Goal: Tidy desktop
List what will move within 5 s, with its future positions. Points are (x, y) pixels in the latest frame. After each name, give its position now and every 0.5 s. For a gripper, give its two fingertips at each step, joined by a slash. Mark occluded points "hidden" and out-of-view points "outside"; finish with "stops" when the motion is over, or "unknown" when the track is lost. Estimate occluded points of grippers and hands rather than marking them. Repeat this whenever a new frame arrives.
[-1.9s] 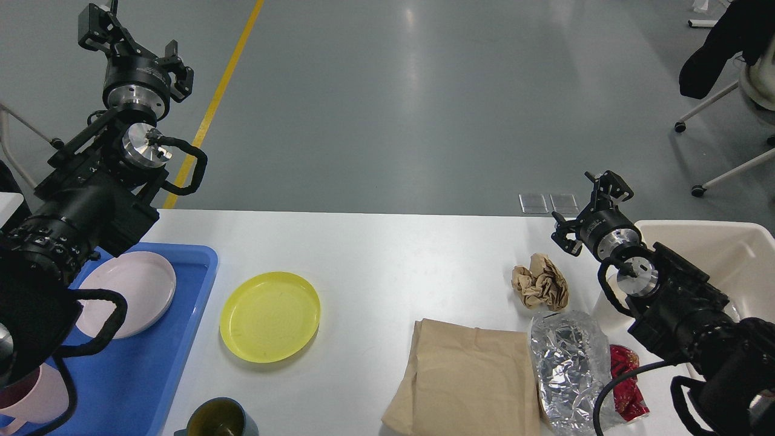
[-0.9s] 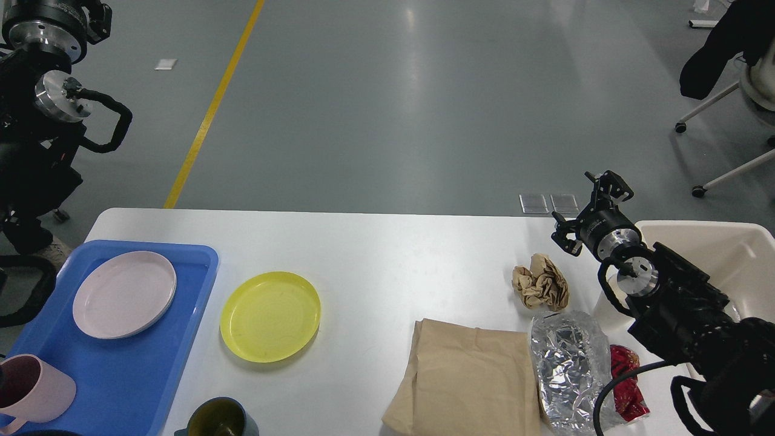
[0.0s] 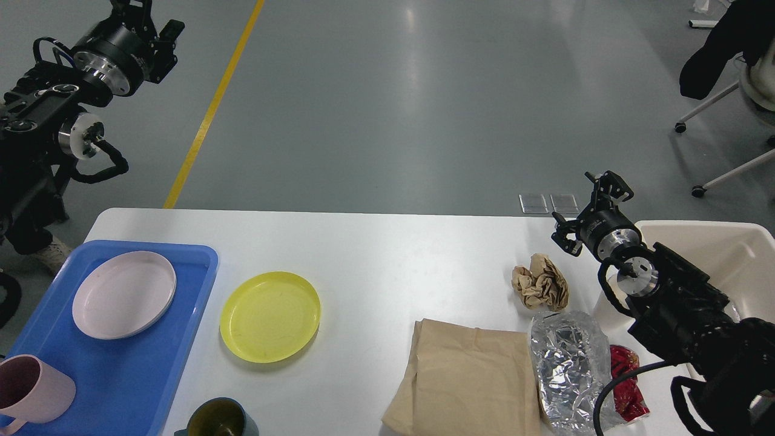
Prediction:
robot's left gripper: outside/(192, 26) (237, 60)/(214, 101) (249, 144)/(205, 167) (291, 136)/(244, 154) (340, 193)/(290, 205) (322, 304)/(268, 299) (277, 386)/(219, 380) (259, 427)/(200, 420) (263, 413)/(208, 407) (269, 418)/(214, 412) (273, 420)/(220, 415)

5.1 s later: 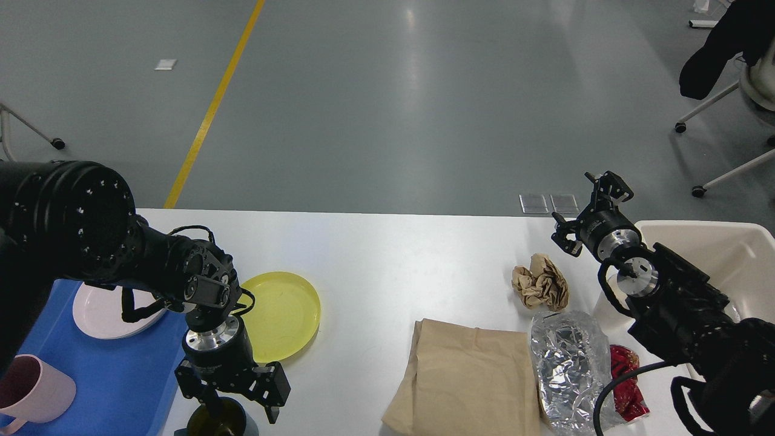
dark green mug: (220, 423) (220, 423) (220, 423) (213, 429) (212, 431) (217, 389) (140, 336) (125, 368) (126, 383) stops
robot's left gripper: (274, 419)/(221, 414) (282, 431)/(234, 427) outside outside outside (241, 390)/(241, 390) (158, 324)/(158, 324) (150, 367)/(150, 367) (145, 379)/(143, 380) (158, 380)/(119, 387) (193, 207)/(131, 204)

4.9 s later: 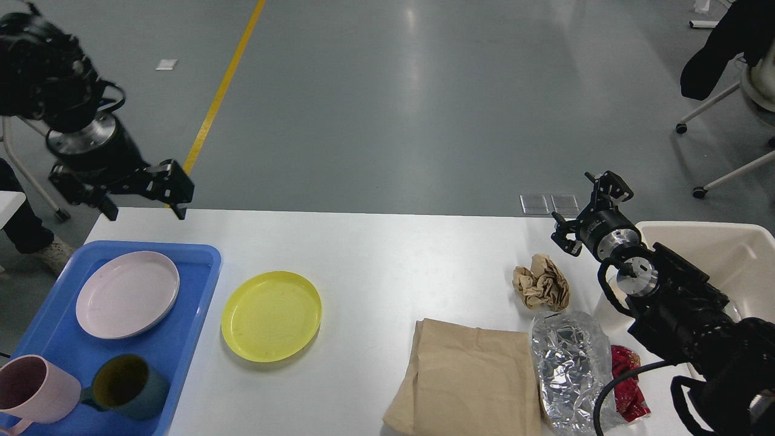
yellow plate: (270, 316) (270, 316) (270, 316) (270, 316) (270, 316) (270, 316) (270, 316) (263, 319) (254, 344) (287, 319) (221, 294)
robot's left gripper: (174, 222)/(111, 225) (293, 273)/(247, 245) (332, 301)/(290, 283) (318, 311)/(273, 306) (322, 326)/(277, 321) (324, 315)/(290, 312) (323, 319)/(302, 317) (307, 332)/(305, 332) (306, 342)/(306, 342) (336, 301)/(336, 301) (333, 265)/(333, 265)

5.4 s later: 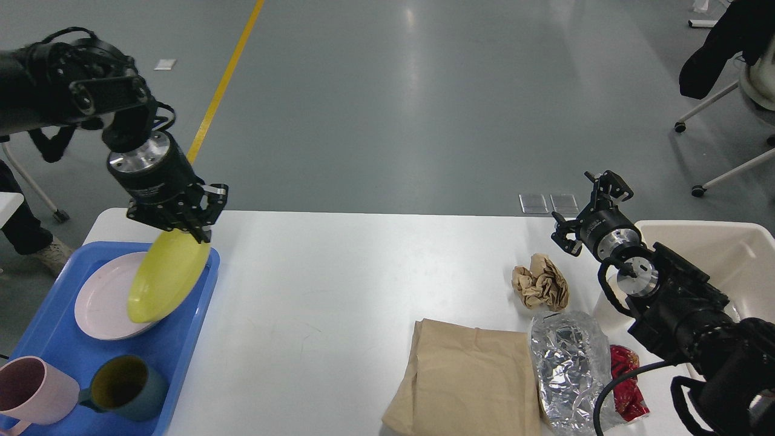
yellow plate: (168, 275) (102, 262) (99, 279) (111, 293) (124, 299) stops
robot's left gripper: (213, 237)/(213, 237) (134, 225)/(134, 225) (135, 253)/(135, 253) (147, 270)/(146, 270) (168, 268)/(130, 273) (224, 165)/(176, 178) outside outside outside/(402, 20) (379, 34)/(403, 88) (340, 140)/(366, 181)

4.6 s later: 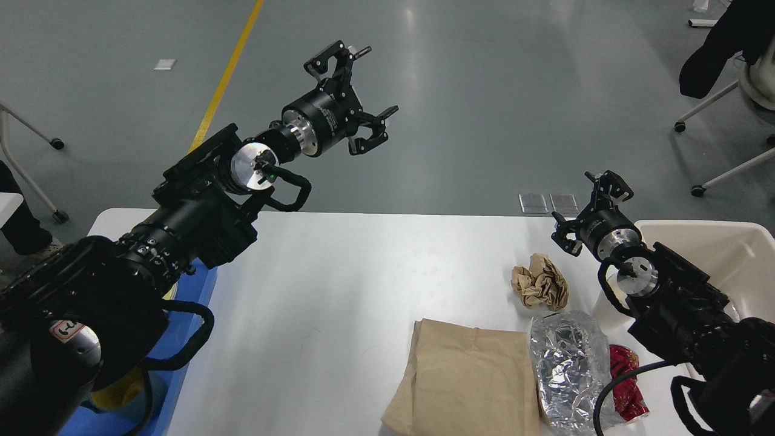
robot's left gripper: (372, 55)/(396, 106) (336, 149)/(363, 190) (307, 173)/(335, 211) (282, 164)/(317, 197) (265, 161)/(305, 190) stops
robot's right gripper: (583, 172)/(554, 209) (583, 172)/(554, 209) (583, 172)/(554, 209) (583, 172)/(554, 209) (583, 172)/(554, 209) (583, 172)/(554, 209) (583, 172)/(554, 209) (583, 172)/(554, 209) (584, 156)/(554, 193) (589, 148)/(557, 186) (591, 154)/(560, 191)

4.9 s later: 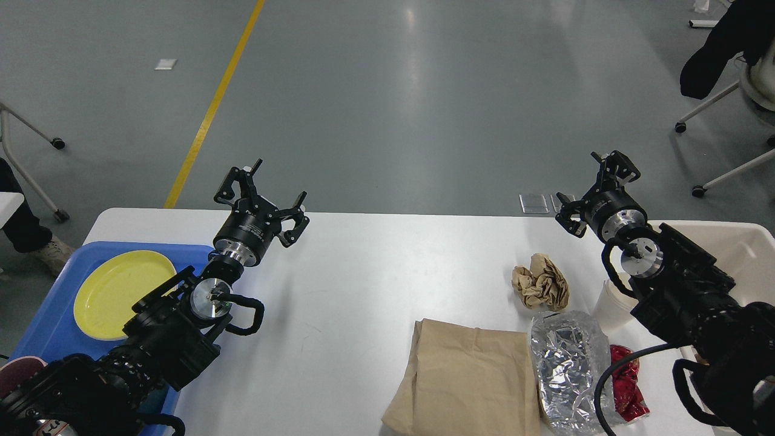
robot's right gripper: (591, 153)/(559, 191) (591, 153)/(560, 191) (594, 102)/(560, 142) (729, 73)/(702, 125) outside outside (686, 187)/(755, 185) (658, 280)/(716, 287) (645, 293)/(699, 305) (630, 292)/(680, 307) (647, 301)/(647, 301)

